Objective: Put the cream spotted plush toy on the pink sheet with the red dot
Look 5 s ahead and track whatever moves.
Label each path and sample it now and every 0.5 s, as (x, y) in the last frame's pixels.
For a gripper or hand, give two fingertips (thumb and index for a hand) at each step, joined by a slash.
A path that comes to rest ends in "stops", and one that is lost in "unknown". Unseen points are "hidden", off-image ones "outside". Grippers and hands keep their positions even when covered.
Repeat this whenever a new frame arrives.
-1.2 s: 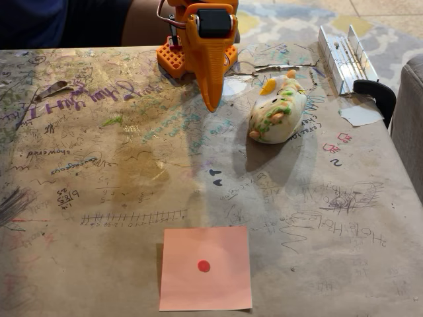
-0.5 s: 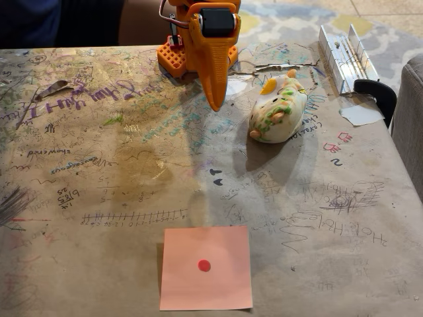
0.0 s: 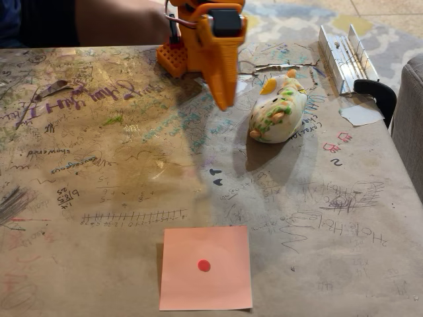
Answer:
cream spotted plush toy: (278, 109) (278, 109) (279, 110) (278, 110) (266, 86) (251, 54) hidden hidden (177, 129) (174, 261) (174, 262)
human hand: outside outside (105, 14)/(144, 3) (98, 11)/(140, 5) (95, 9)/(138, 7) (98, 9)/(140, 5) (102, 7)/(142, 3) (102, 8)/(141, 4) (97, 7)/(138, 5) (100, 6)/(138, 2) (111, 20)/(154, 12)
gripper: (230, 108)/(231, 107) (265, 75)/(293, 69) (258, 92)/(286, 94) (256, 109)/(284, 114) (264, 92)/(265, 92) (209, 0)/outside outside outside outside (212, 83)/(229, 74) (233, 62)/(233, 62)

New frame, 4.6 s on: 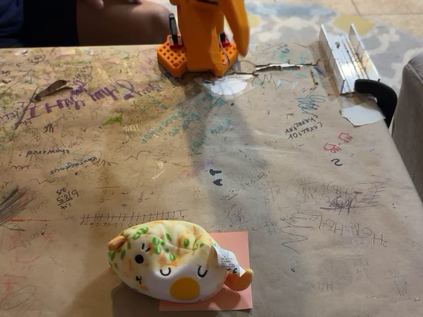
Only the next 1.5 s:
human hand: (100, 7)/(139, 2) (114, 23)/(157, 15) (110, 33)/(161, 25) (106, 44)/(165, 35)
gripper: (222, 72)/(235, 62) (229, 77)/(229, 77) (219, 106)/(219, 106) (221, 110)/(221, 110)

